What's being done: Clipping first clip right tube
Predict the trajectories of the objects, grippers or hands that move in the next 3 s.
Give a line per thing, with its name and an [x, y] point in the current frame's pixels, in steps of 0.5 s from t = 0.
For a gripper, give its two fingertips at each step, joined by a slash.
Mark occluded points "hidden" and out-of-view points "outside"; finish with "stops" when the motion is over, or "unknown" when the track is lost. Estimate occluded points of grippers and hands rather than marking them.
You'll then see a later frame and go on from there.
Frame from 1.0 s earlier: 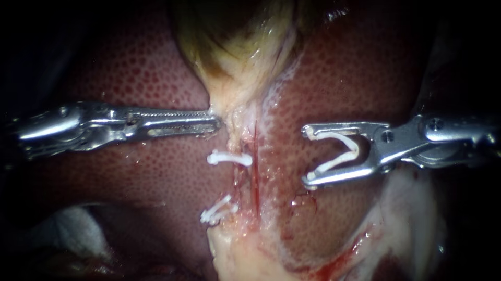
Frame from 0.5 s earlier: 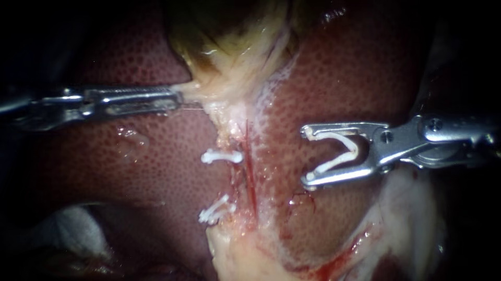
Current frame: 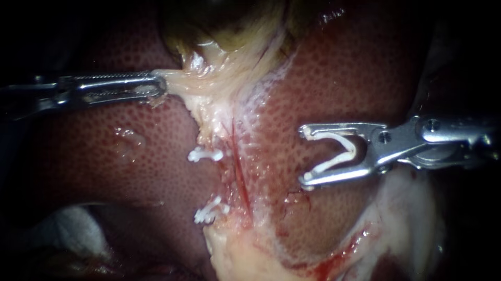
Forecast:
white surgical clip: [331, 152] [303, 173] [283, 184] [263, 196] [246, 205] stops
right gripper: [299, 129]/[301, 184] [274, 153]/[271, 201] [258, 166]/[254, 210] [242, 178]/[236, 219] [229, 190]/[222, 224] [226, 200]/[222, 219] [224, 206]/[222, 215]

